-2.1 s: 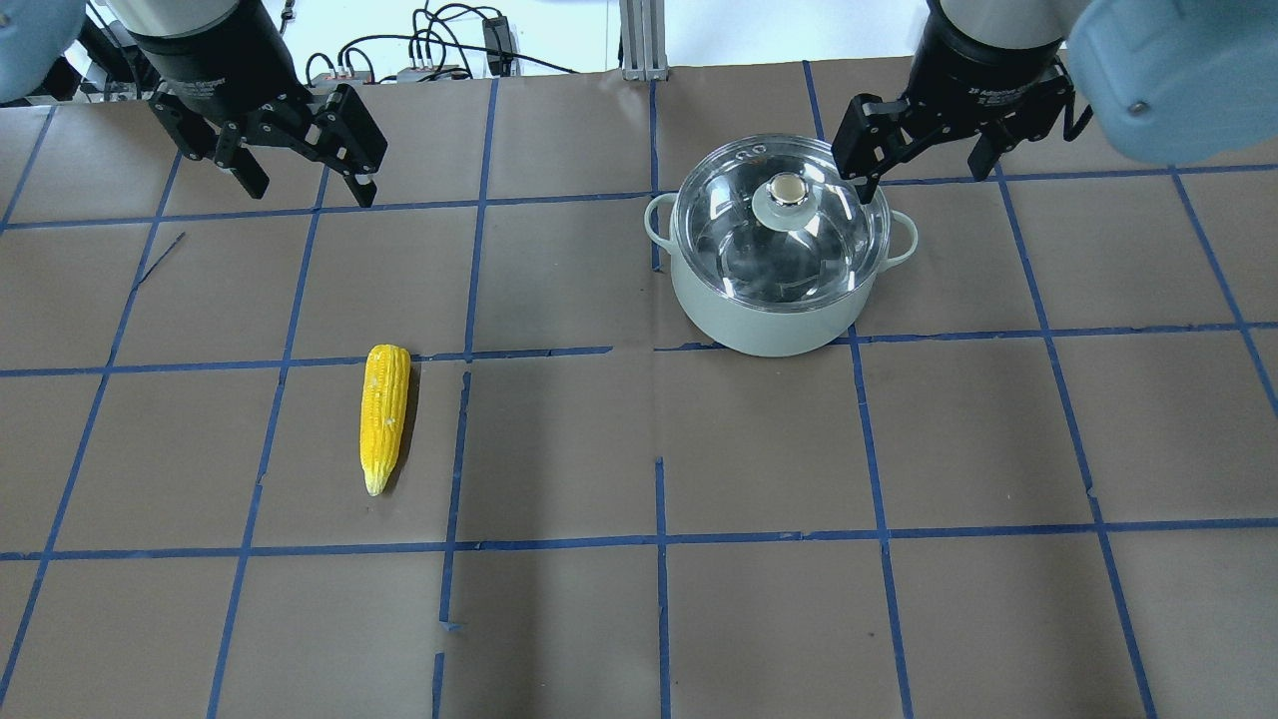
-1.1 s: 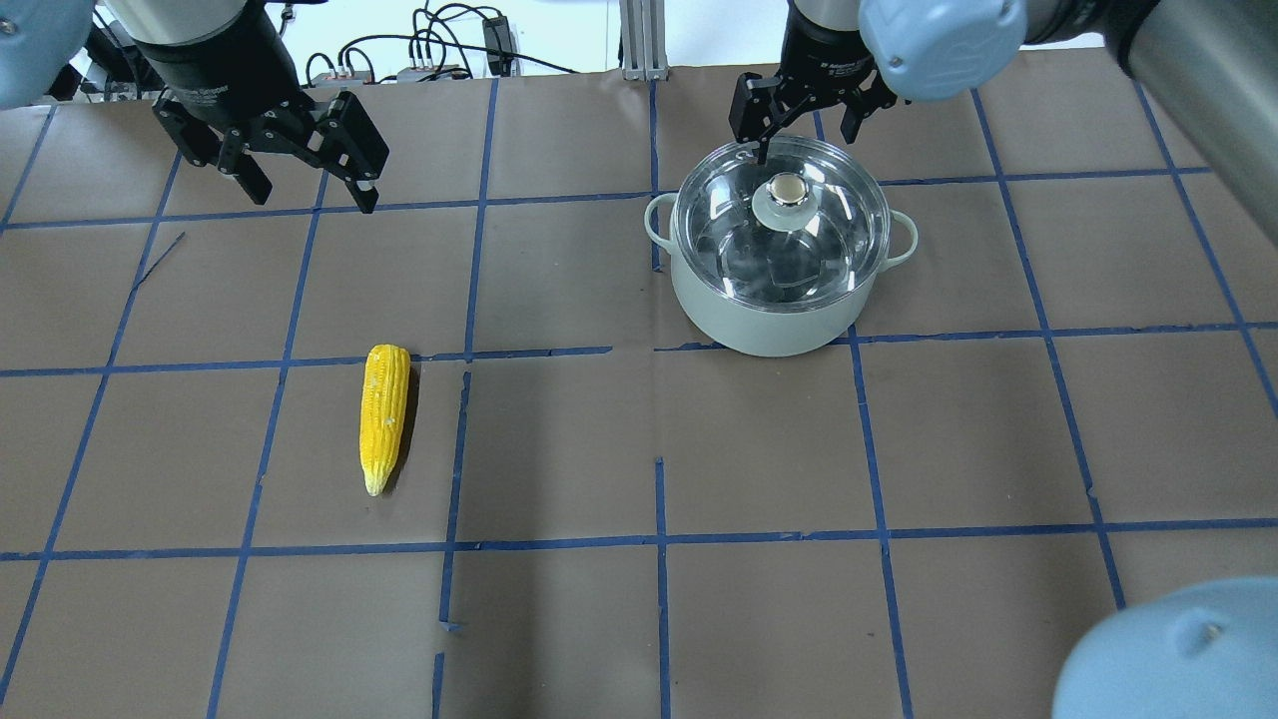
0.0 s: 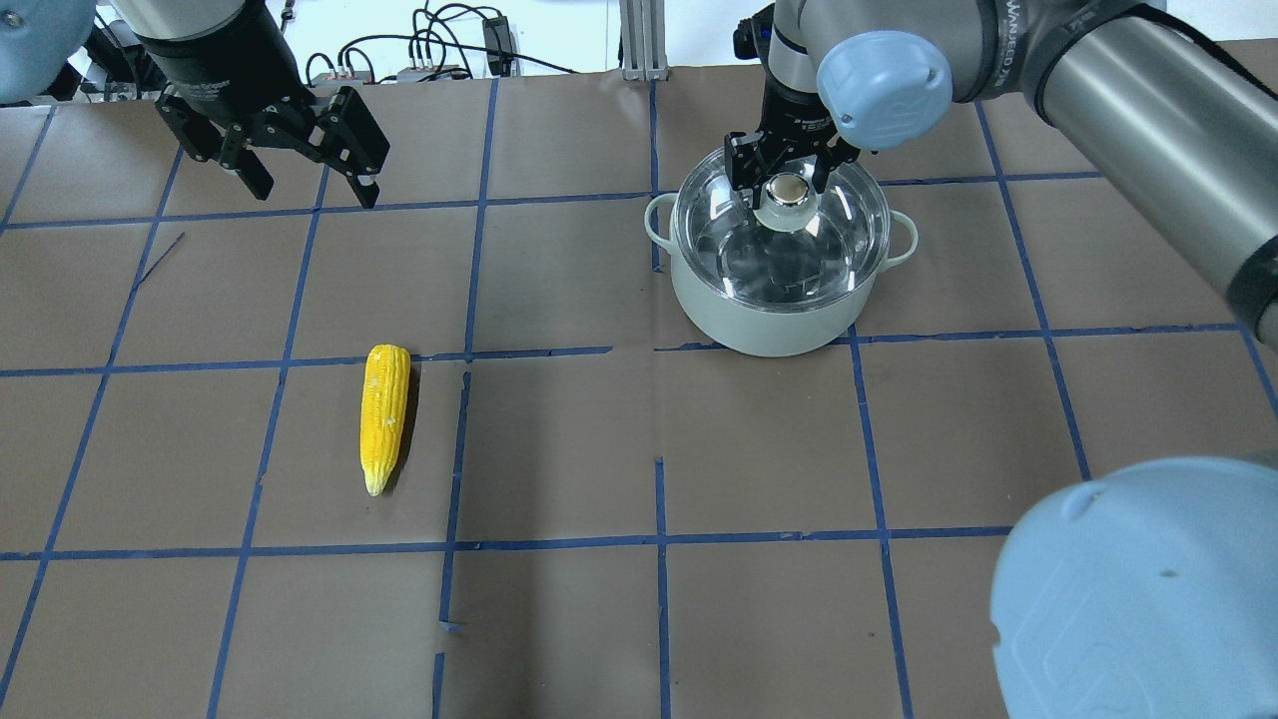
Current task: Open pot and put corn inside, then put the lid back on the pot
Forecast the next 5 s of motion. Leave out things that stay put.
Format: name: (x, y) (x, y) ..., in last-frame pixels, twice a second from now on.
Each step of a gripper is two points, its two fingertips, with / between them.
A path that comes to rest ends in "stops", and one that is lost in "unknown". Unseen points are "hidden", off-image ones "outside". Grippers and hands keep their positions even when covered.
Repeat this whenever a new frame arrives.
glass pot lid: (779, 222) (784, 218) (791, 210) (839, 201) (897, 233) (925, 264) (934, 284) stops
yellow corn cob: (383, 415) (383, 415) (383, 415) (383, 415) (383, 415) (383, 415) (383, 415) (393, 402) (455, 348) (554, 285) (736, 202)
robot's left gripper: (271, 191)/(369, 200) (270, 191)/(368, 199) (269, 190)/(367, 198) (268, 189)/(366, 197) (273, 247)/(361, 255) (307, 344)/(378, 352) (351, 387)/(413, 395) (375, 379)/(406, 383) (462, 295)/(496, 298) (630, 202)/(655, 203) (722, 164)/(744, 165)
robot's right gripper: (754, 201)/(815, 187) (767, 196)/(809, 186) (776, 191)/(818, 181) (817, 168)/(867, 157) (889, 196)/(945, 186) (908, 231)/(965, 222) (913, 249)/(970, 239) stops

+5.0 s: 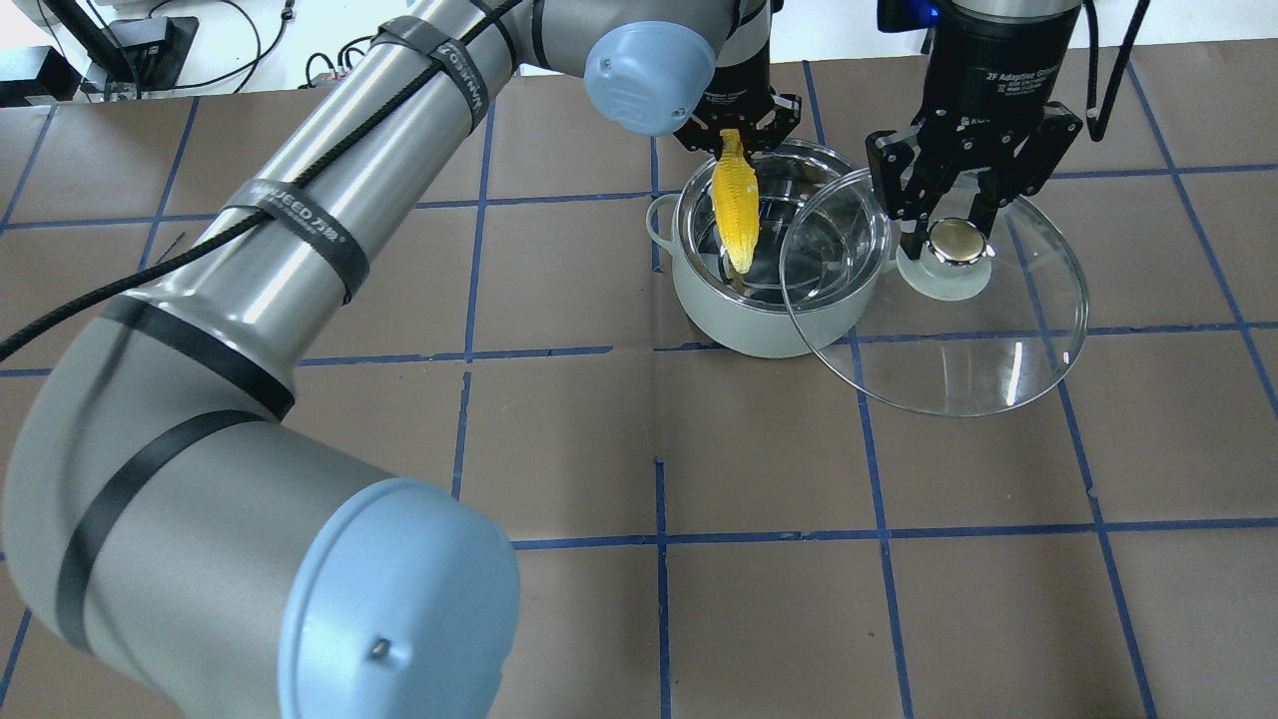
glass pot lid: (933, 288) (931, 287) (919, 283) (892, 270) (834, 225) (783, 208) (779, 211) (782, 215) stops
yellow corn cob: (735, 202) (762, 213) (790, 242) stops
robot's left gripper: (720, 165)/(741, 165) (736, 178)/(767, 179) (665, 170)/(740, 175) (502, 172)/(580, 178) (311, 207)/(403, 209) (271, 225)/(373, 229) (248, 250)/(358, 246) (238, 266)/(351, 256) (245, 247)/(357, 240) (241, 192)/(353, 186) (250, 165)/(355, 158)
robot's right gripper: (912, 253)/(968, 243) (912, 253)/(968, 244) (896, 251)/(951, 241) (864, 233)/(915, 224) (816, 188)/(862, 180) (765, 172)/(807, 163) (761, 182)/(801, 173) (766, 184)/(806, 175) stops

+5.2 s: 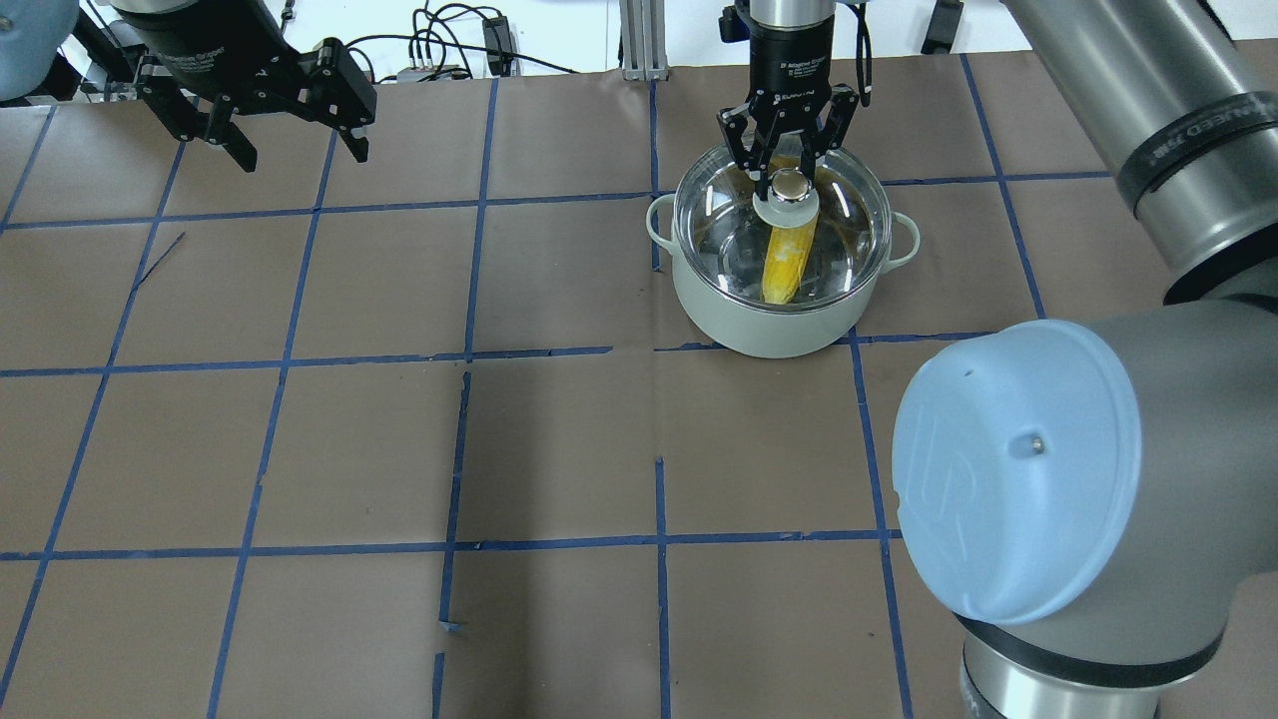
robot's left gripper: (257, 163)/(359, 154) (271, 190)/(371, 181) (273, 206)/(374, 198) (262, 195)/(365, 187) stops
robot's right gripper: (764, 195)/(804, 187) (769, 196)/(808, 187) (769, 195)/(808, 187) (767, 194)/(811, 185) (755, 186)/(830, 170) (790, 147)/(878, 129) (820, 173)/(921, 154) (811, 198)/(913, 183) (815, 207)/(918, 192) (823, 223)/(925, 209) (830, 224)/(931, 211)

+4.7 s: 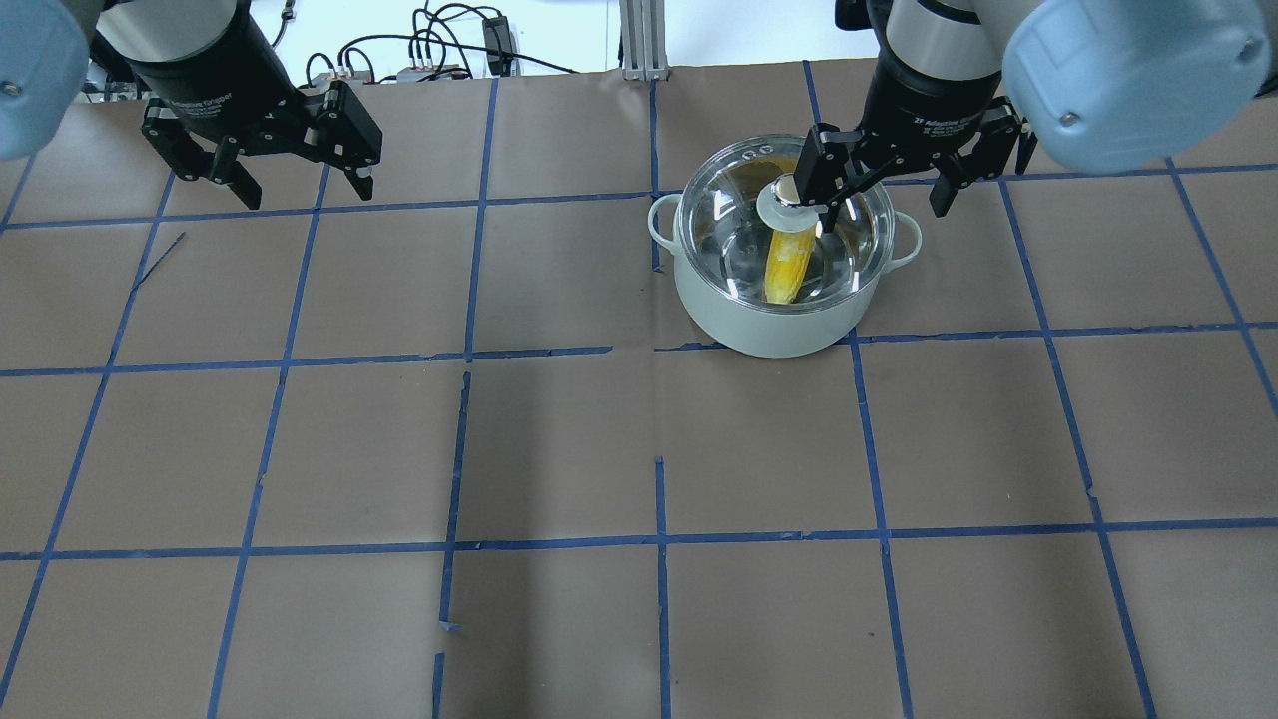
robot's right gripper: (828, 223)/(930, 210) (830, 223)/(931, 210) (829, 223)/(931, 210) (829, 223)/(930, 211) (829, 223)/(930, 211) (828, 223)/(930, 211) (829, 223)/(930, 211) (828, 223)/(930, 211) (829, 223)/(930, 211) (810, 185)/(906, 173) (767, 167)/(847, 156)

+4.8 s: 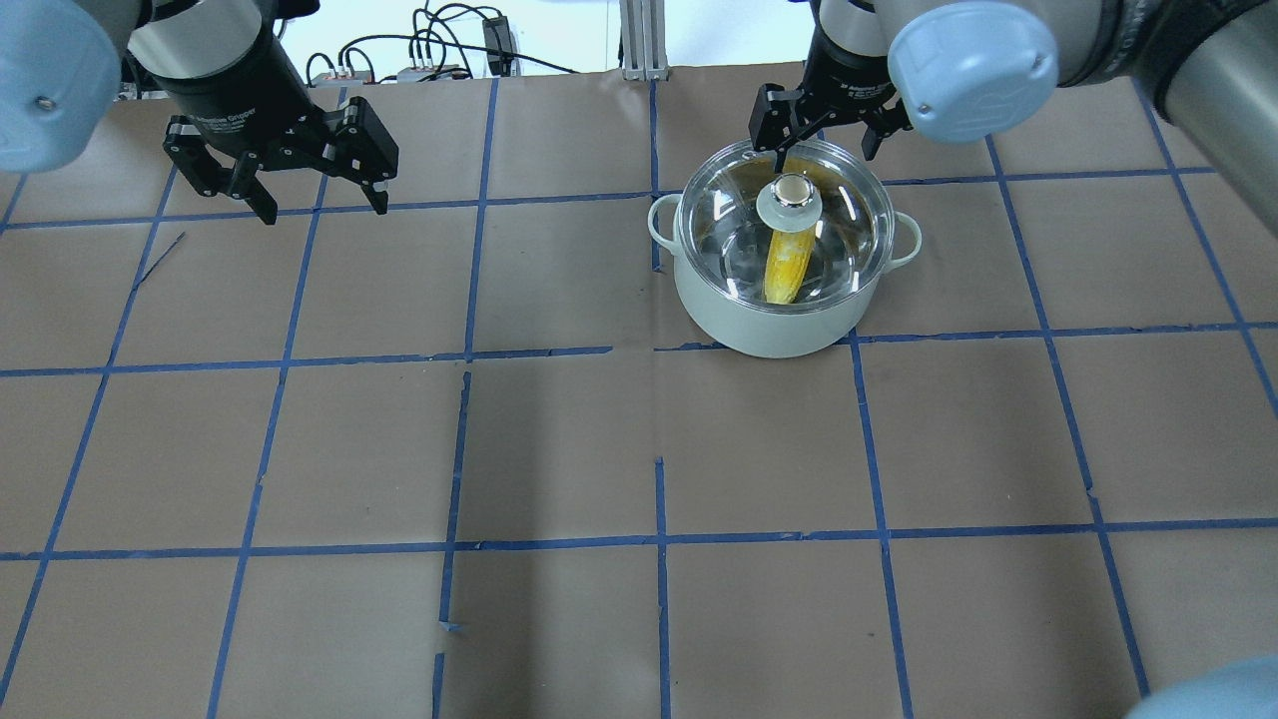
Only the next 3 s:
robot's right gripper: (779, 165)/(862, 154) (753, 178)/(821, 168) (754, 190)/(804, 182) (753, 191)/(809, 182) (757, 193)/(815, 184) (764, 202)/(812, 194) (766, 199)/(810, 192)

